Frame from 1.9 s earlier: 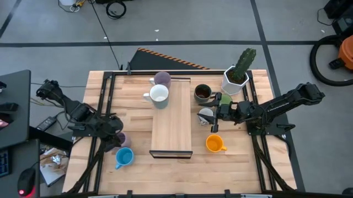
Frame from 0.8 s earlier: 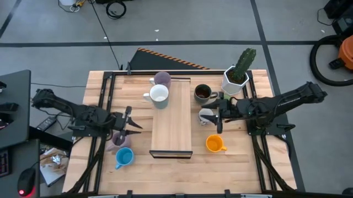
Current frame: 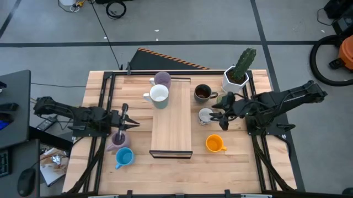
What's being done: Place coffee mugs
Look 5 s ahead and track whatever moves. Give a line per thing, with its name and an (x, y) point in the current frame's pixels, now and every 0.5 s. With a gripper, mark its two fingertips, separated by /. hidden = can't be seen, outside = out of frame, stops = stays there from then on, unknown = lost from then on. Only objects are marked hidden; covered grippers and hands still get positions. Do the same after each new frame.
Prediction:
white mug with blue pattern: (206, 116) (206, 116) (206, 116) (206, 116) (206, 116) (206, 116) (206, 116) (206, 115) (204, 108) (200, 97) (197, 85)
robot's right gripper: (210, 115)/(212, 108) (214, 124)/(217, 118) (216, 125)/(218, 118) (217, 122)/(219, 115) (216, 121)/(217, 114) (215, 122)/(216, 116) (214, 120)/(215, 118) (215, 120)/(215, 118) (214, 112)/(215, 110) (214, 98)/(215, 95) (207, 87)/(207, 85)

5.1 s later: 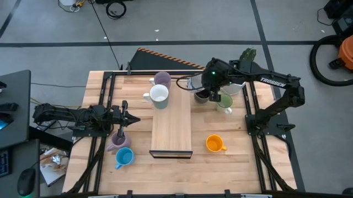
white mug with blue pattern: (196, 83) (188, 82) (185, 83) (185, 82) (184, 82) (182, 82) stops
robot's right gripper: (205, 87)/(205, 85) (196, 86)/(196, 84) (193, 86)/(193, 84) (194, 86)/(195, 84) (192, 86)/(192, 82) (188, 86)/(190, 80) (188, 86)/(190, 79) (191, 85)/(192, 78) (197, 86)/(199, 76) (207, 92)/(210, 83) (218, 101)/(221, 92)

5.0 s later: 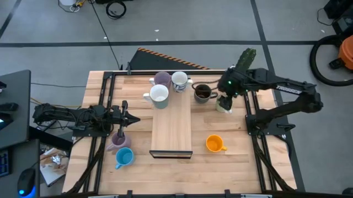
green mug with white handle: (224, 103) (224, 103) (224, 103) (224, 103) (224, 103) (223, 104) (223, 104) (222, 106) (221, 103) (218, 100) (210, 102)
robot's right gripper: (218, 101)/(221, 92) (217, 110)/(220, 101) (225, 111)/(231, 105) (227, 115)/(233, 110) (225, 113)/(231, 109) (227, 113)/(230, 110) (228, 114)/(230, 113) (228, 116)/(230, 114) (226, 113)/(228, 111) (226, 108)/(227, 107) (219, 112)/(220, 110)

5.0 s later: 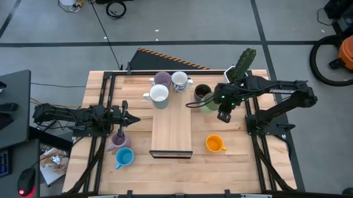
green mug with white handle: (210, 102) (193, 101) (185, 99) (183, 97) stops
robot's right gripper: (219, 112)/(220, 110) (201, 110)/(201, 108) (194, 107)/(194, 105) (194, 103)/(194, 101) (193, 103)/(193, 99) (193, 102)/(193, 98) (191, 105)/(191, 99) (192, 106)/(192, 98) (194, 106)/(194, 97) (196, 107)/(197, 98) (189, 107)/(190, 98)

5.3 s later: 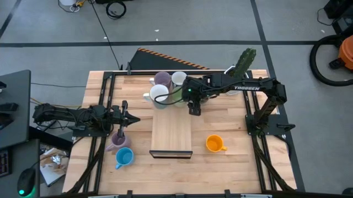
dark gray mug: (203, 93) (203, 93) (203, 93) (203, 93) (203, 93) (203, 93) (203, 93) (203, 93) (203, 93) (205, 93) (211, 94)
robot's right gripper: (188, 106)/(189, 97) (189, 106)/(190, 97) (198, 103)/(200, 94) (211, 104)/(214, 96) (214, 102)/(217, 94) (216, 100)/(219, 93) (214, 97)/(215, 90) (212, 100)/(212, 94) (212, 98)/(212, 94) (214, 98)/(215, 96) (221, 98)/(221, 97)

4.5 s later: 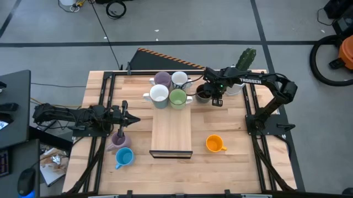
dark gray mug: (205, 93) (211, 94) (214, 95) (215, 92) (211, 102) (206, 107) (195, 113) (185, 117) (182, 116) stops
robot's right gripper: (214, 98)/(215, 96) (221, 98)/(221, 97) (224, 98)/(224, 97) (224, 98)/(224, 96) (220, 108)/(221, 106) (216, 113)/(216, 111) (207, 120)/(207, 117) (196, 121)/(196, 119) (194, 121)/(194, 119) stops

